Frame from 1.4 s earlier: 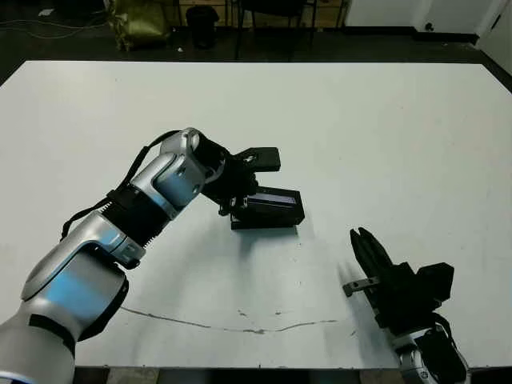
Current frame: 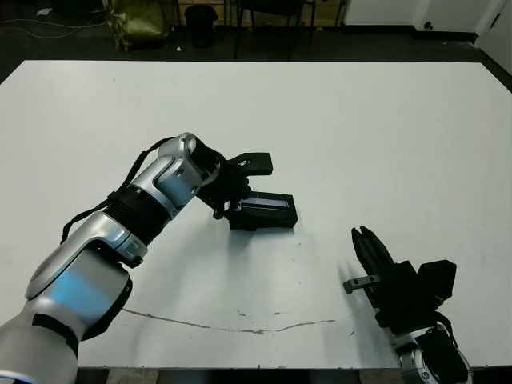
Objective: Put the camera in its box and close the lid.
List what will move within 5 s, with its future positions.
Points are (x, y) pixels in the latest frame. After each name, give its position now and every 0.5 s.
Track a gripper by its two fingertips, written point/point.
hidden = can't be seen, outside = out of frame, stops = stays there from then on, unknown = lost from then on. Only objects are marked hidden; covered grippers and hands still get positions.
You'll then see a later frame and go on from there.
left gripper: (256, 230)/(258, 200) (251, 233)/(253, 196) (246, 236)/(249, 193) (244, 236)/(246, 190) (234, 230)/(236, 183) (201, 227)/(203, 178) (220, 200)/(219, 167) (240, 172)/(235, 156) (255, 154)/(247, 152) (252, 175)/(245, 172) (250, 195)/(244, 193)

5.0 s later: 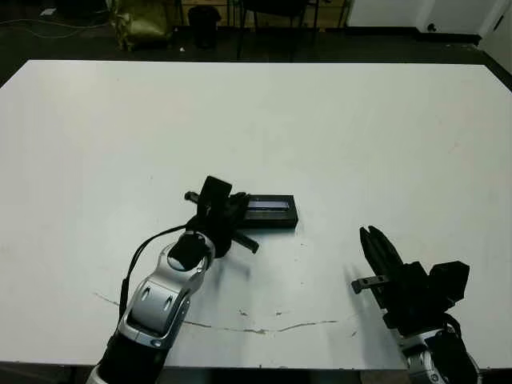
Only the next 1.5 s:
left gripper: (250, 195)/(244, 193) (217, 188)/(211, 187) (184, 181)/(179, 180) (158, 176)/(153, 175)

